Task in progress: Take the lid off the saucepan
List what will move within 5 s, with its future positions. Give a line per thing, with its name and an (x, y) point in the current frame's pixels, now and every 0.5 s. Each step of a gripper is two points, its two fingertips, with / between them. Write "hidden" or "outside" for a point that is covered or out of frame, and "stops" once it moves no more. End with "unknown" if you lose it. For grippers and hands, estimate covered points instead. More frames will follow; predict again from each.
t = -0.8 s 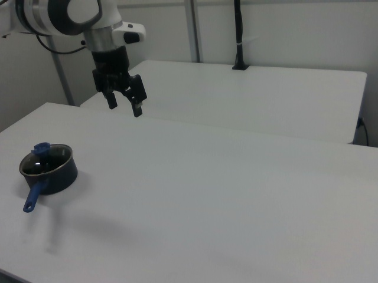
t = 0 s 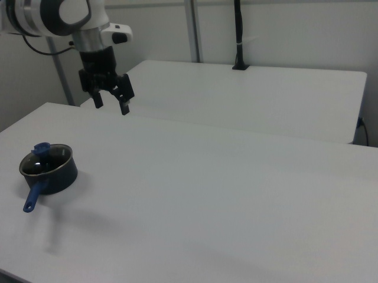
glass lid with blue knob: (46, 159) (46, 159) (46, 159) (46, 159) (46, 159) (45, 159) (45, 159) (80, 165) (114, 170) (130, 182) (143, 196)
gripper: (126, 114)/(102, 108) (88, 116)/(62, 112) (65, 131)/(40, 131) (50, 139)/(24, 141) (55, 147)/(30, 151) (49, 152)/(32, 155) (49, 152)/(33, 154) (68, 137)/(52, 138) (116, 156)/(99, 155) (145, 188)/(129, 186) (155, 195)/(131, 193)

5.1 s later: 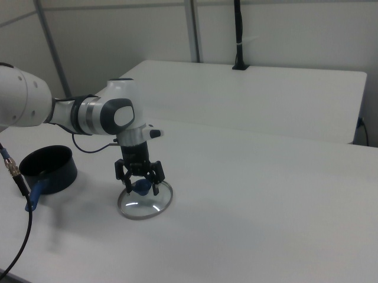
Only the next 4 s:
gripper: (156, 195)/(132, 193) (165, 160)/(140, 158) (166, 134)/(139, 132) (169, 134)/(142, 131) stops

